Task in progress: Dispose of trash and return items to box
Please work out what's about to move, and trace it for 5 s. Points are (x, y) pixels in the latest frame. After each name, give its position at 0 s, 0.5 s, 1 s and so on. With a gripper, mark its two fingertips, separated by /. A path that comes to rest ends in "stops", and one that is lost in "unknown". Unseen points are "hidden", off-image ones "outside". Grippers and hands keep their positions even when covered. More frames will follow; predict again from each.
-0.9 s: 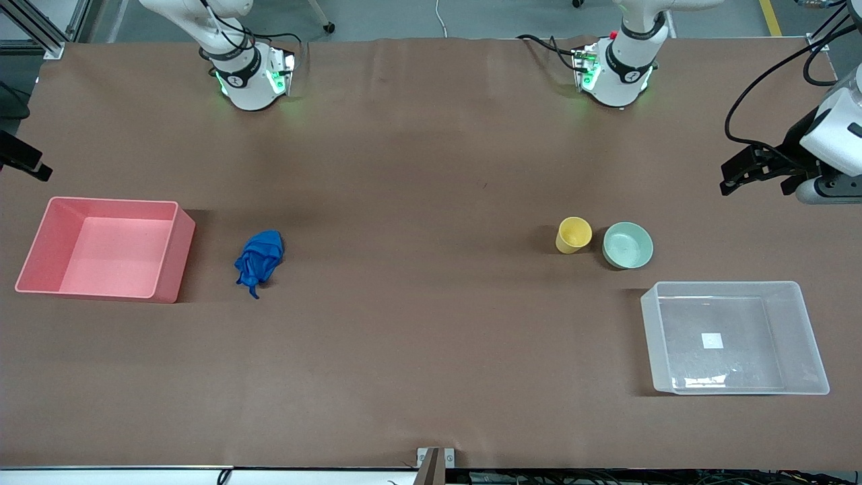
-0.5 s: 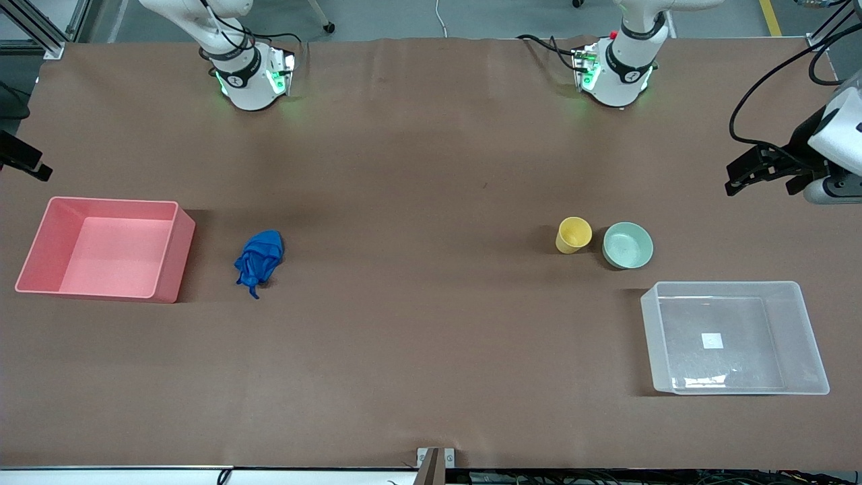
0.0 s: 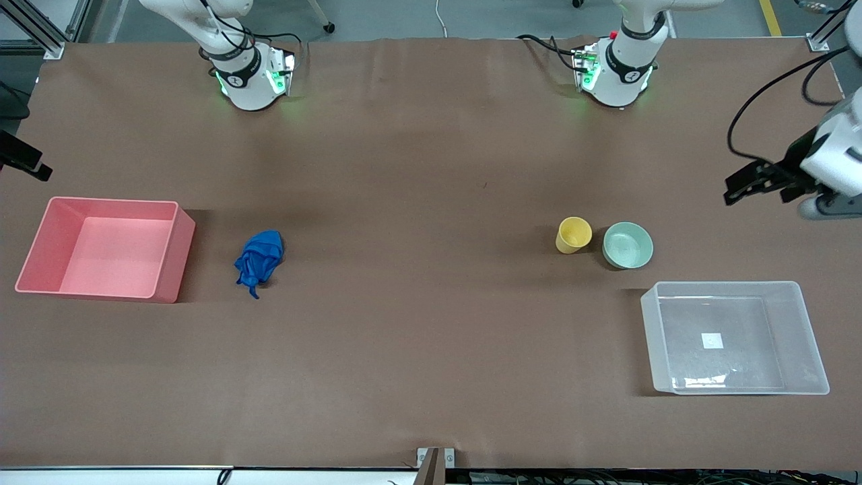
crumpled blue cloth: (260, 261) (260, 261) (260, 261) (260, 261) (261, 261) (232, 258) (140, 241) (92, 235) (111, 244) (129, 253) (135, 256)
green bowl: (628, 245) (628, 245) (628, 245) (626, 245) (630, 243) (663, 261) (705, 304) (715, 326) (706, 327) (696, 327) (694, 327)
robot's left gripper: (727, 202)/(778, 200) (673, 235)/(714, 234) (640, 250)/(675, 249) (631, 254)/(649, 254) (645, 252)/(646, 252) (681, 254)/(683, 254) (732, 316)/(734, 316) (724, 342)/(726, 342) (716, 338)/(718, 338) (715, 335)/(734, 337) (741, 304)/(786, 311)
robot's right gripper: outside/(46, 175) (34, 191)/(86, 197) (176, 251)/(217, 252) (235, 265)/(270, 265) (248, 265)/(266, 265) (250, 261)/(254, 262) (108, 247)/(114, 247) (93, 243)/(98, 243) (111, 254)/(127, 255) (53, 241)/(100, 246) (62, 191)/(110, 201)

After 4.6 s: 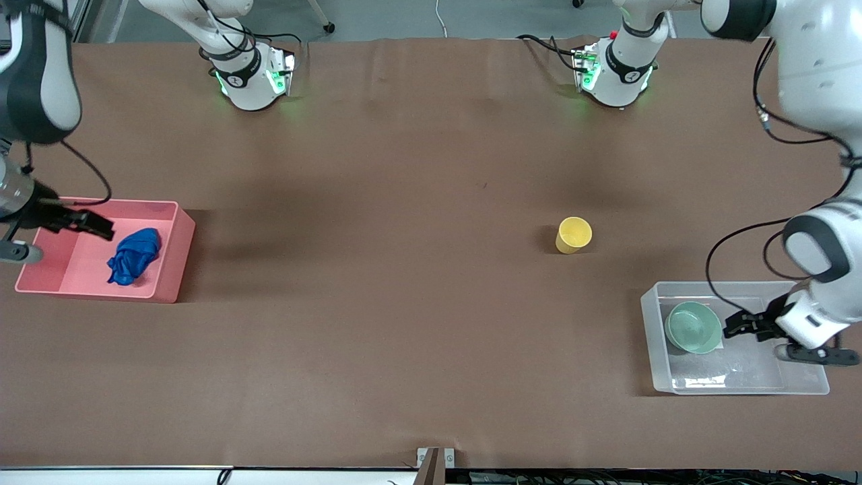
yellow cup: (574, 234) (574, 234) (574, 234) (574, 235) (573, 236) (580, 239) (631, 258) (706, 305) (709, 320) (698, 326) (699, 326)
robot's left gripper: (726, 335)/(754, 338) (730, 285)/(775, 292) (650, 224)/(689, 235) (591, 224)/(625, 237) (573, 237)/(593, 245) (587, 243)/(588, 244) (646, 267)/(647, 267) (722, 311)/(723, 311) (722, 323)/(724, 323) (722, 332)/(747, 332) (761, 296)/(810, 298)
robot's right gripper: (61, 230)/(109, 236) (32, 166)/(83, 177) (11, 153)/(66, 162) (13, 156)/(68, 165) (12, 156)/(67, 165) (9, 156)/(64, 164) stops

